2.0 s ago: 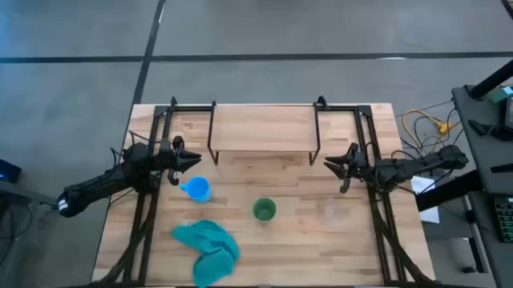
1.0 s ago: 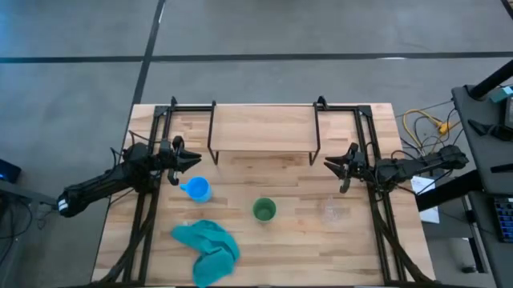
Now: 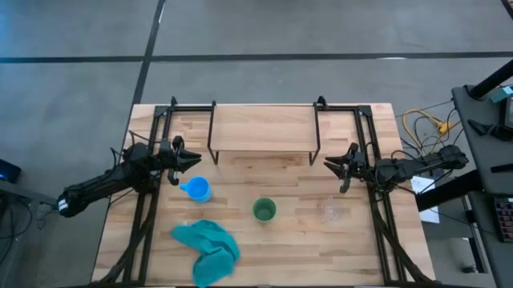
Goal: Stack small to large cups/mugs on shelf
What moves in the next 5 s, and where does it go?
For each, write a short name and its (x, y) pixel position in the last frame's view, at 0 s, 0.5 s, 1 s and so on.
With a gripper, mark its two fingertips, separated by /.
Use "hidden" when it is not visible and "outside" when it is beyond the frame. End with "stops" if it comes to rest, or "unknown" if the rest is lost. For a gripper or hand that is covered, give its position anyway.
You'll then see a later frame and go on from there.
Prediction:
robot's left gripper: (202, 157)/(202, 160) (202, 157)/(202, 160) (201, 156)/(201, 159) (194, 147)/(194, 150) (213, 138)/(212, 141) (244, 156)/(243, 159) (252, 187)/(250, 190) (257, 197)/(256, 200) (260, 202)/(259, 206) (262, 218)/(261, 221) (263, 219)/(262, 222)
robot's right gripper: (324, 162)/(325, 158) (325, 160)/(325, 158) (338, 150)/(338, 147) (341, 147)/(340, 144) (344, 143)/(344, 138) (339, 138)/(340, 133) (329, 151)/(330, 146) (321, 157)/(322, 152) stops

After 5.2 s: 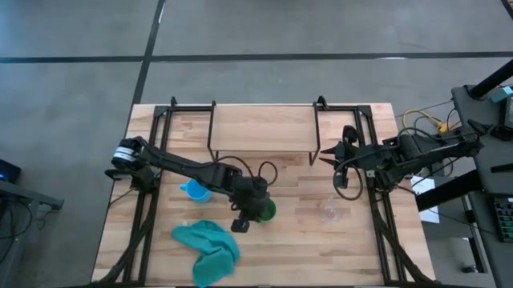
robot's left gripper: (263, 219)/(261, 222) (261, 219)/(260, 222) (262, 220)/(261, 223) (263, 218)/(263, 218) (254, 179)/(254, 179) (240, 136)/(240, 136) (237, 129)/(237, 129) (237, 122)/(237, 122) (239, 125)/(239, 125) stops

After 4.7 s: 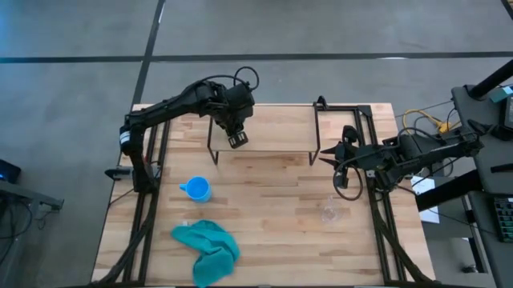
blue mug: (197, 190) (197, 190) (197, 190) (197, 190) (197, 190) (197, 190) (197, 190) hidden hidden hidden (229, 192)
robot's left gripper: (240, 127)/(241, 129) (238, 123)/(239, 126) (231, 115)/(233, 118) (213, 143)/(214, 146) (195, 180)/(196, 183) (205, 195)/(206, 198) (204, 198)/(206, 201) (203, 196)/(205, 198) (207, 197)/(208, 199) (208, 199)/(209, 200) (234, 199)/(235, 200)

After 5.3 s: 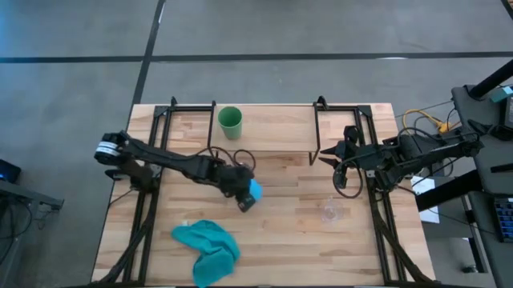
blue mug: (249, 190) (255, 192) (261, 186) (267, 171) (265, 145) (261, 130) (259, 132) (258, 131) (258, 128) stops
robot's left gripper: (253, 196)/(253, 196) (255, 196)/(255, 196) (261, 196)/(261, 196) (271, 179)/(271, 179) (260, 152)/(260, 152) (252, 135)/(252, 135) (251, 139)/(251, 139) (252, 138)/(252, 138) (252, 135)/(252, 135) (251, 132)/(251, 132) (250, 130)/(250, 130)
robot's right gripper: (318, 158)/(319, 153) (318, 158)/(319, 153) (318, 158)/(319, 153) (318, 158)/(319, 153) (318, 158)/(319, 153) (318, 158)/(319, 153) (318, 157)/(319, 153) (318, 157)/(319, 153) (317, 156)/(318, 151) (314, 144)/(316, 139) (314, 144)/(316, 139)

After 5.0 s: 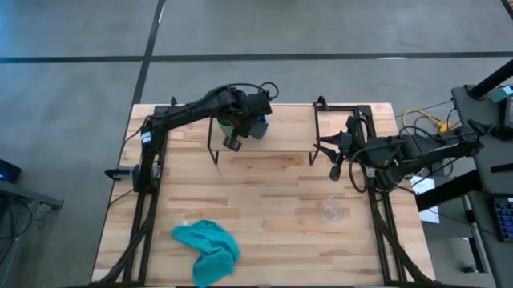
robot's left gripper: (250, 130)/(250, 130) (250, 129)/(250, 129) (250, 127)/(248, 131) (257, 131)/(254, 135) (258, 128)/(255, 132) (254, 132)/(252, 137) (227, 121)/(229, 126) (217, 117)/(218, 123) (214, 117)/(215, 122) stops
robot's right gripper: (314, 144)/(316, 139) (314, 144)/(316, 139) (314, 144)/(316, 139) (314, 144)/(316, 139) (314, 144)/(316, 139) (315, 148)/(316, 143) (331, 177)/(331, 173) (335, 196)/(335, 192) (339, 202)/(340, 198) (336, 204)/(337, 201) (336, 205)/(336, 202)

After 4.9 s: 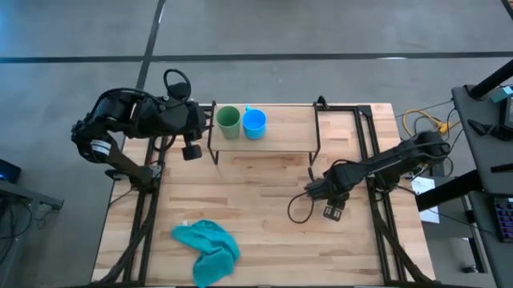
clear mug: (331, 211) (330, 210) (318, 186) (302, 150) (293, 135) (287, 126) (287, 128) (288, 126) stops
robot's left gripper: (212, 117)/(213, 123) (212, 117)/(213, 123) (214, 116)/(215, 123) (214, 117)/(216, 123) (216, 118)/(217, 124) (216, 121)/(217, 127) (217, 121)/(218, 127) (218, 124)/(219, 130) (221, 125)/(222, 131) stops
robot's right gripper: (336, 205)/(338, 202) (331, 204)/(331, 204) (317, 181)/(317, 181) (312, 139)/(312, 139) (297, 127)/(297, 127) (297, 118)/(297, 118) stops

